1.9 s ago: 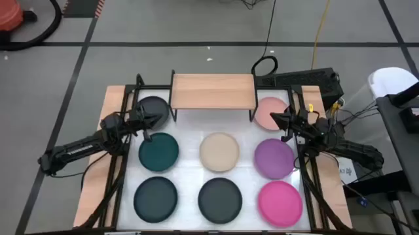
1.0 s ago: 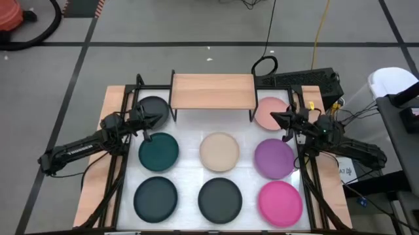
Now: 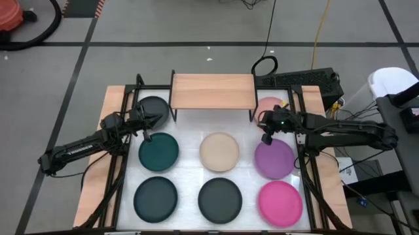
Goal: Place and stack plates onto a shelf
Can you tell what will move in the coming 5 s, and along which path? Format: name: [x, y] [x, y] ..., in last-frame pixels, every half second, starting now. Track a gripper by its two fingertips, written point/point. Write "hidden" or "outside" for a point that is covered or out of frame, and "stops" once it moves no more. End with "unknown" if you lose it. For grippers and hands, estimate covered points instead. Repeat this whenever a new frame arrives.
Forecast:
light pink plate: [272, 114] [272, 114] [273, 112] [274, 107] [268, 77] [252, 78] [234, 88] [236, 90] [240, 87] stops
robot's right gripper: [257, 125]/[258, 122] [261, 128]/[264, 123] [263, 126]/[266, 122] [265, 120]/[265, 120] [264, 89]/[264, 89] [230, 98]/[230, 98] [228, 104]/[228, 104] [224, 108]/[225, 105] [228, 106]/[229, 104] [223, 107]/[223, 107] [231, 105]/[233, 99]

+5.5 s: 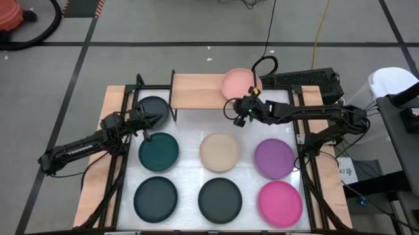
light pink plate: [242, 86] [237, 88] [233, 91] stops
robot's left gripper: [163, 115]/[163, 115] [163, 115]/[163, 115] [163, 115]/[163, 115] [163, 115]/[163, 115] [163, 115]/[163, 115] [163, 115]/[163, 115] [163, 115]/[163, 115] [163, 115]/[163, 115] [162, 114]/[162, 114] [151, 103]/[151, 103] [152, 108]/[152, 108]
robot's right gripper: [234, 103]/[236, 101] [226, 107]/[226, 107] [226, 110]/[226, 108] [226, 109]/[227, 105] [233, 107]/[235, 101] [235, 135]/[235, 129] [237, 145]/[236, 139] stops

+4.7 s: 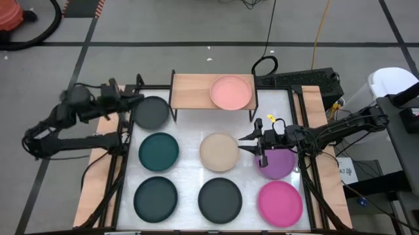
dark grey plate: [151, 112] [151, 112] [151, 112] [151, 112] [151, 112] [151, 112] [151, 112] [152, 110] [152, 108] [151, 100] [150, 83]
robot's left gripper: [146, 95]/[147, 95] [157, 117]/[157, 117] [159, 115]/[160, 117] [163, 117]/[164, 119] [157, 114]/[162, 120] [158, 119]/[163, 125] [162, 119]/[167, 125] [157, 117]/[162, 122] [155, 122]/[157, 125] [156, 114]/[156, 114] [156, 97]/[156, 98]

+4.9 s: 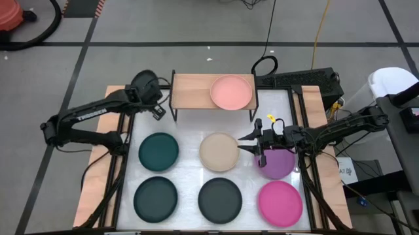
dark grey plate: [145, 87] [166, 69] [194, 77] [221, 85] [231, 91] stops
robot's left gripper: [154, 100]/[154, 100] [174, 88]/[174, 88] [207, 96]/[207, 96] [220, 104]/[220, 104] [221, 103]/[220, 105] [216, 94]/[216, 100] [197, 95]/[199, 102] [183, 125]/[185, 131] [180, 129]/[181, 135] stops
robot's right gripper: [237, 146]/[237, 140] [238, 143]/[238, 137] [254, 135]/[254, 128] [260, 140]/[259, 133] [260, 140]/[260, 133] [258, 141]/[258, 134] [250, 146]/[249, 140] [235, 151]/[235, 145] [228, 160]/[227, 155] [230, 165]/[230, 160] [235, 164]/[235, 159]

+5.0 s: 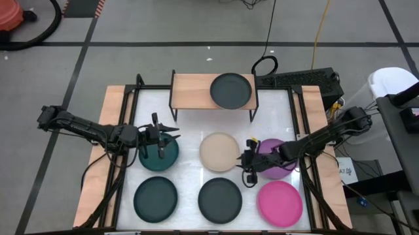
purple plate: [274, 159] [274, 159] [274, 159] [275, 159] [275, 159] [273, 151] [272, 143] [276, 134] [281, 126] [280, 115] [265, 93]
robot's right gripper: [235, 164]/[235, 159] [241, 156]/[242, 152] [255, 160]/[257, 158] [254, 163]/[255, 161] [254, 160]/[256, 158] [260, 159]/[261, 158] [262, 152]/[262, 152] [266, 145]/[266, 145] [272, 139]/[272, 139] [266, 128]/[266, 128] [250, 107]/[250, 107]

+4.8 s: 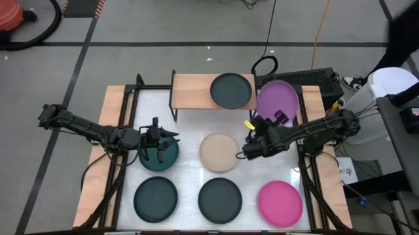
purple plate: [277, 102] [246, 80] [233, 77] [232, 86] [233, 89] stops
teal green plate: [158, 151] [158, 151] [158, 151] [158, 151] [158, 151] [158, 151] [158, 151] [158, 150] [166, 148] [181, 146] [205, 118]
robot's left gripper: [179, 134]/[180, 140] [180, 133]/[181, 139] [184, 135]/[185, 141] [184, 136]/[185, 141] [184, 141]/[185, 146] [180, 153]/[182, 157] [174, 156]/[177, 160] [174, 157]/[177, 161] [174, 155]/[174, 157] [184, 166]/[184, 166] [200, 142]/[200, 142]
robot's right gripper: [262, 117]/[262, 117] [219, 96]/[219, 96] [225, 99]/[225, 99] [223, 102]/[224, 100] [224, 109]/[226, 105] [231, 146]/[232, 141] [234, 151]/[236, 147] stops

